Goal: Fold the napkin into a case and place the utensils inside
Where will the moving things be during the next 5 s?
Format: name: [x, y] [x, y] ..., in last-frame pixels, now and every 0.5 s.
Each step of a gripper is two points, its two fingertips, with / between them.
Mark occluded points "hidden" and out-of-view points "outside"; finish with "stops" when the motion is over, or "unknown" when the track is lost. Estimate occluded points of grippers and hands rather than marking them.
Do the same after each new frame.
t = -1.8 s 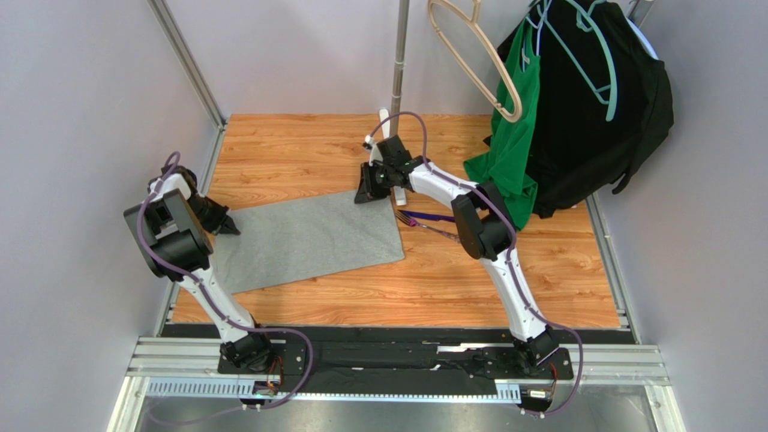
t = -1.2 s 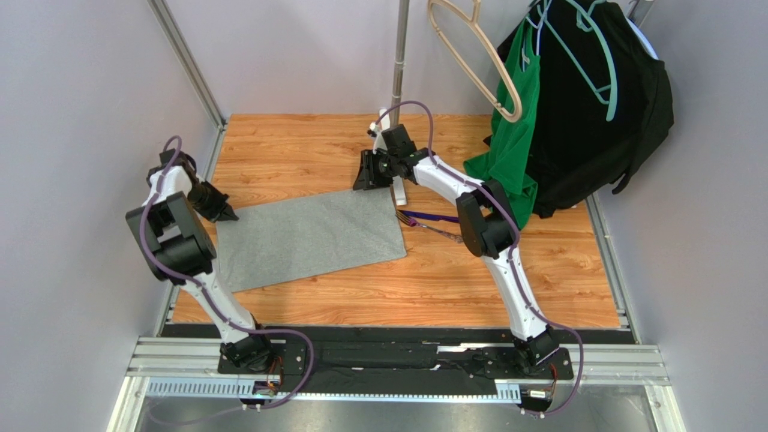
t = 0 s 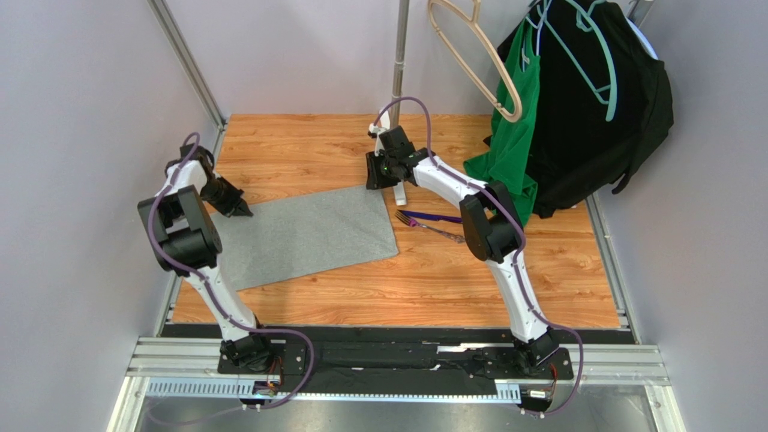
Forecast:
robot's left gripper: [250, 214]/[250, 214] [237, 222]/[237, 222] [264, 203]/[264, 203] [247, 202]/[247, 202] [229, 197]/[230, 195] [206, 198]/[206, 198] [208, 207]/[209, 205] [281, 216]/[281, 216] [324, 231]/[324, 231] [323, 224]/[323, 224] [329, 225]/[329, 225]
robot's right gripper: [370, 187]/[376, 186] [365, 185]/[374, 183] [351, 182]/[360, 182] [362, 186]/[369, 187] [359, 187]/[368, 188] [342, 193]/[353, 193] [359, 200]/[376, 197] [368, 220]/[381, 215] [371, 225]/[386, 218] [373, 220]/[374, 220] [387, 203]/[387, 203]

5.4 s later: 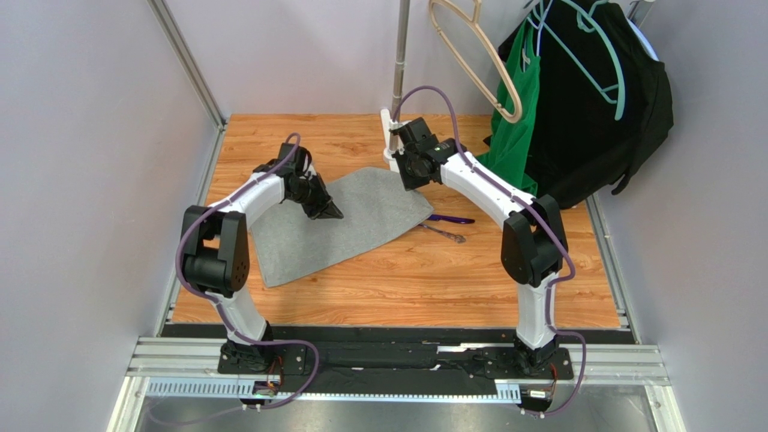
grey cloth napkin: [332, 223] [332, 223] [312, 233] [309, 235] [315, 232] [326, 228] [323, 230] [321, 233] [319, 233] [319, 233] [324, 226]
robot's left gripper: [341, 215]/[341, 215] [293, 215]/[293, 215] [262, 237]/[262, 237] [270, 253]/[270, 253] [299, 246]/[299, 246] [290, 234]/[290, 234] [285, 246]/[285, 246] [283, 247]/[283, 247] [283, 249]/[283, 249] [281, 245]/[281, 245] [285, 241]/[285, 241]
robot's right gripper: [408, 186]/[408, 186] [395, 176]/[395, 176] [340, 190]/[340, 190] [307, 198]/[307, 198] [338, 202]/[338, 202] [333, 192]/[333, 192] [314, 205]/[314, 205] [296, 230]/[296, 230] [291, 234]/[291, 234] [291, 236]/[291, 236] [328, 212]/[328, 212]

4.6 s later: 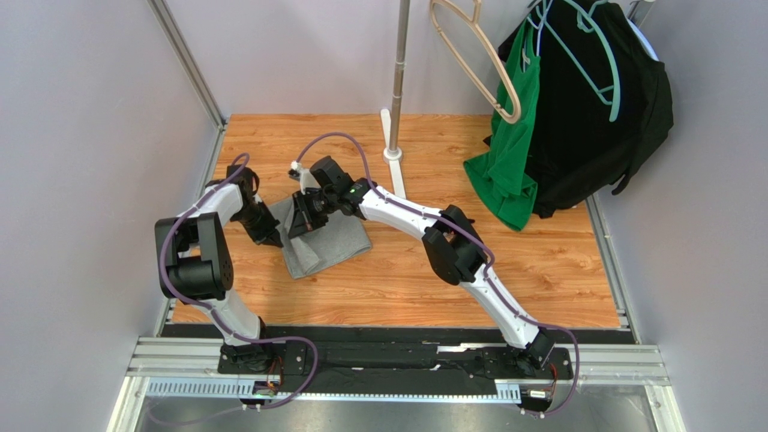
grey cloth napkin: [319, 233] [326, 223] [336, 220] [345, 217] [338, 221] [325, 230] [323, 232] [321, 233] stops
robot's left gripper: [281, 245]/[281, 245] [286, 238]/[286, 238] [280, 239]/[280, 239] [277, 240]/[277, 240] [278, 240]/[278, 240] [279, 240]/[279, 240] [279, 240]/[279, 240] [279, 240]/[279, 240] [279, 240]/[279, 240] [274, 238]/[275, 237] [264, 225]/[268, 222]
robot's right gripper: [292, 235]/[292, 235] [351, 187]/[351, 187] [379, 173]/[379, 173] [404, 163]/[404, 163] [375, 172]/[375, 172] [334, 204]/[334, 204] [314, 220]/[314, 220] [306, 225]/[306, 225] [300, 229]/[301, 229] [289, 234]/[293, 234] [304, 214]/[316, 219]

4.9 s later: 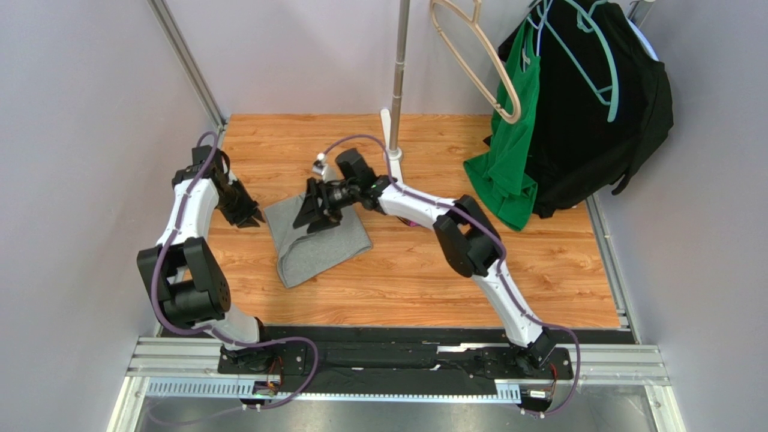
grey cloth napkin: [316, 234] [317, 234] [318, 234] [318, 234] [318, 234] [315, 234] [315, 234] [325, 237] [327, 237] [341, 223] [341, 223]
robot's left gripper: [260, 224]/[264, 221] [300, 217]/[304, 216] [316, 216]/[321, 217] [318, 228]/[326, 229] [315, 226]/[315, 226] [248, 205]/[256, 204] [294, 207]/[294, 207] [314, 241]/[319, 240] [324, 228]/[326, 227] [334, 227]/[338, 224] [334, 249]/[336, 248]
robot's right gripper: [296, 224]/[308, 229] [340, 215]/[346, 215] [351, 235]/[357, 235] [349, 235]/[357, 236] [348, 234]/[356, 235] [346, 238]/[354, 239] [354, 247]/[364, 244] [366, 195]/[379, 191] [350, 237]/[360, 233] [356, 206]/[367, 202] [370, 206]/[391, 200]

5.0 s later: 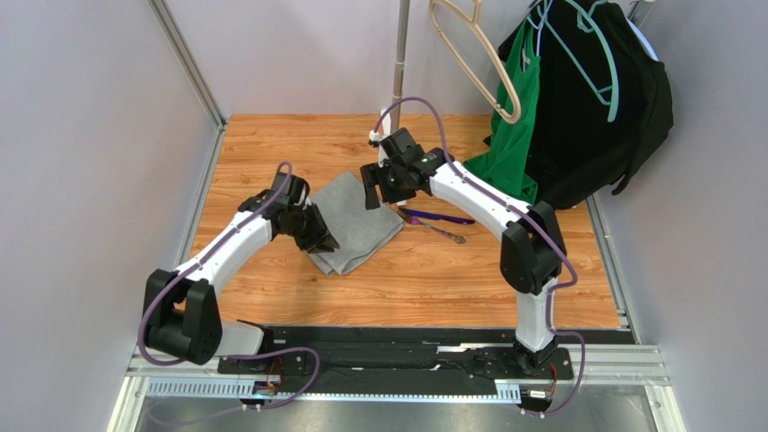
robot's left gripper: [333, 247]/[337, 245] [323, 225]/[323, 225] [314, 210]/[314, 210] [292, 240]/[302, 235] [293, 267]/[300, 262] [295, 267]/[302, 261] [296, 261]/[296, 261] [297, 266]/[297, 266] [299, 268]/[299, 268] [298, 267]/[298, 267] [292, 235]/[292, 235]
robot's right gripper: [369, 207]/[391, 201] [366, 211]/[370, 209] [361, 241]/[367, 239] [376, 227]/[401, 225] [386, 250]/[410, 249] [377, 243]/[400, 248] [381, 252]/[397, 260] [374, 259]/[387, 267] [378, 258]/[386, 264] [380, 260]/[381, 260] [373, 234]/[373, 234]

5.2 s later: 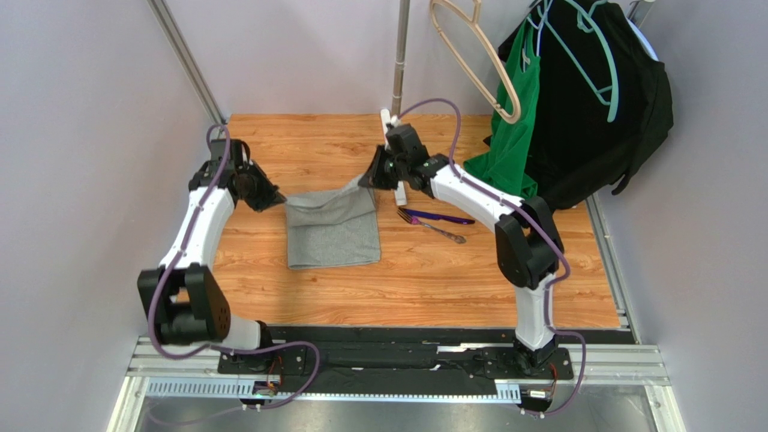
grey cloth napkin: [332, 226] [332, 208] [331, 204] [332, 211] [329, 203] [329, 210] [329, 218] [329, 222] stops
robot's left gripper: [284, 199]/[284, 199] [290, 136]/[290, 136] [281, 122]/[281, 122] [286, 151]/[286, 151] [287, 99]/[287, 99] [288, 146]/[288, 146] [291, 214]/[291, 214] [283, 241]/[283, 241] [285, 257]/[285, 257] [280, 262]/[284, 259] [288, 239]/[288, 239]
robot's right gripper: [362, 184]/[362, 184] [354, 148]/[354, 149] [350, 152]/[350, 152] [357, 177]/[357, 177] [346, 153]/[346, 153] [349, 172]/[349, 172] [352, 210]/[352, 210] [362, 239]/[362, 239] [365, 244]/[365, 244] [365, 248]/[377, 250] [351, 232]/[356, 232]

